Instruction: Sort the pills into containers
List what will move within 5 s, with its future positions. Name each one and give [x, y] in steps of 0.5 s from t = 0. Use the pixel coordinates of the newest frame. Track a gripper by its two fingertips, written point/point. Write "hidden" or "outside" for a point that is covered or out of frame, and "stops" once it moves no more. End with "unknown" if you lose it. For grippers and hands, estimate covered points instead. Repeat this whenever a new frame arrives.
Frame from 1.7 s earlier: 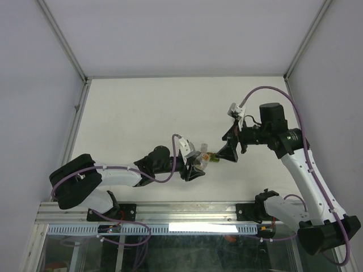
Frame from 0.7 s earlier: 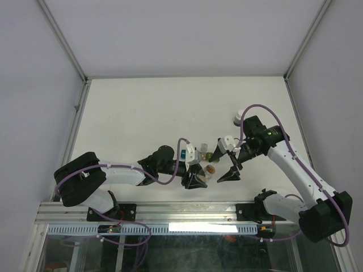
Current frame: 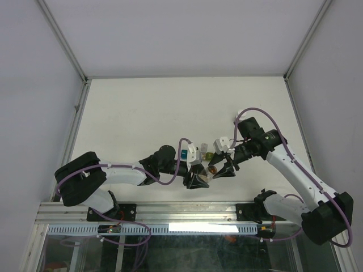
clear pill bottle with orange lid: [209, 173] [210, 172] [216, 160] [218, 164] [215, 177] [217, 178] [217, 174] hidden hidden [214, 176] [216, 183]
robot's left gripper: [209, 175]/[209, 185] [210, 176]/[211, 185] [215, 158]/[222, 166] [219, 166]/[223, 175] [216, 179]/[215, 189] [219, 180]/[218, 191] [219, 179]/[218, 189] [215, 154]/[221, 162] [209, 159]/[216, 167] [215, 182]/[216, 193] [219, 185]/[217, 196]
robot's right gripper: [212, 177]/[208, 167] [213, 175]/[211, 166] [216, 159]/[222, 149] [228, 162]/[236, 143] [228, 184]/[222, 160] [222, 184]/[216, 165] [220, 179]/[218, 170] [218, 153]/[222, 147] [222, 156]/[232, 139] [227, 185]/[223, 160] [224, 188]/[217, 168]

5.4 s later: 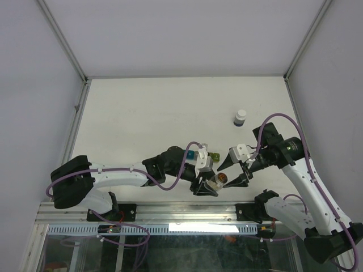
clear pill bottle with orange lid: [217, 181] [217, 176] [220, 158] [218, 166] [218, 177] [220, 180] [220, 179] [224, 171] [227, 167] [227, 165] [248, 155]
robot's left gripper: [220, 183]/[218, 194] [219, 177]/[220, 188] [218, 158]/[224, 166] [218, 164]/[222, 174] [221, 181]/[219, 192] [224, 182]/[222, 193] [224, 181]/[223, 192] [224, 170]/[227, 181] [226, 164]/[231, 174] [216, 158]/[226, 178] [196, 157]/[207, 176]
robot's right gripper: [223, 186]/[217, 172] [220, 179]/[217, 169] [218, 158]/[221, 150] [225, 170]/[229, 148] [228, 187]/[223, 163] [226, 189]/[221, 171] [224, 183]/[222, 172] [224, 173]/[224, 164] [225, 166]/[227, 157] [227, 164]/[230, 156] [246, 152]/[252, 146]

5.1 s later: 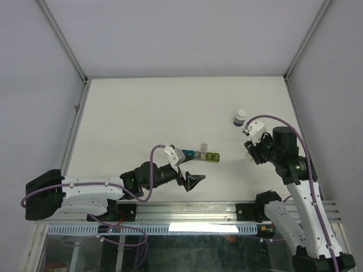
clear pill bottle with orange lid: [252, 154] [274, 154] [288, 160] [297, 164] [297, 164] [297, 164] hidden hidden [297, 164] stops
robot's left gripper: [194, 157]/[205, 175] [186, 158]/[198, 176] [185, 159]/[197, 176] [183, 157]/[194, 174] [183, 155]/[190, 174] [188, 145]/[192, 165] [189, 147]/[192, 164] [191, 151]/[193, 163] [192, 153]/[193, 160] stops
robot's right gripper: [250, 151]/[256, 145] [288, 151]/[297, 149] [297, 157]/[305, 155] [295, 154]/[311, 148] [259, 145]/[268, 132] [222, 146]/[226, 136] [219, 140]/[223, 134] [213, 142]/[216, 139] [209, 140]/[210, 139] [204, 146]/[205, 145] [204, 156]/[205, 155]

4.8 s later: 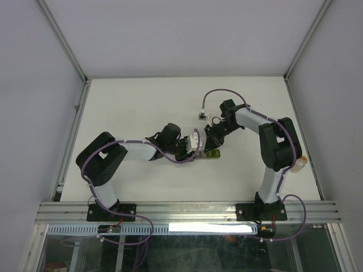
multicoloured pill organizer: [201, 155] [201, 155] [201, 155] [201, 155] [201, 155] [201, 155] [201, 155] [198, 153] [181, 143] [148, 149] [138, 151]
robot's left gripper: [192, 153]/[193, 160] [193, 153]/[194, 160] [193, 153]/[194, 160] [193, 152]/[194, 161] [192, 142]/[196, 159] [177, 142]/[187, 158] [167, 149]/[179, 160] [166, 150]/[178, 161] [161, 137]/[174, 147] [147, 129]/[159, 141] [147, 132]/[159, 144]
robot's right gripper: [204, 152]/[205, 151] [204, 154]/[204, 154] [205, 157]/[205, 157] [208, 152]/[209, 148] [219, 166]/[216, 149] [212, 164]/[206, 145] [203, 163]/[202, 148] [204, 158]/[204, 150] [191, 149]/[192, 142] [143, 155]/[145, 148] [142, 158]/[146, 146]

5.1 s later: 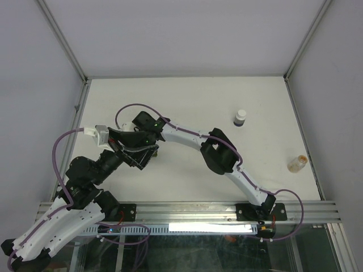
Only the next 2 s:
robot's left gripper: [146, 132]/[158, 144] [148, 134]/[160, 146] [149, 127]/[162, 140] [141, 100]/[156, 115] [144, 104]/[159, 119]
robot's right gripper: [142, 158]/[146, 146] [143, 159]/[147, 147] [187, 107]/[198, 93] [226, 81]/[244, 67] [234, 100]/[254, 87]

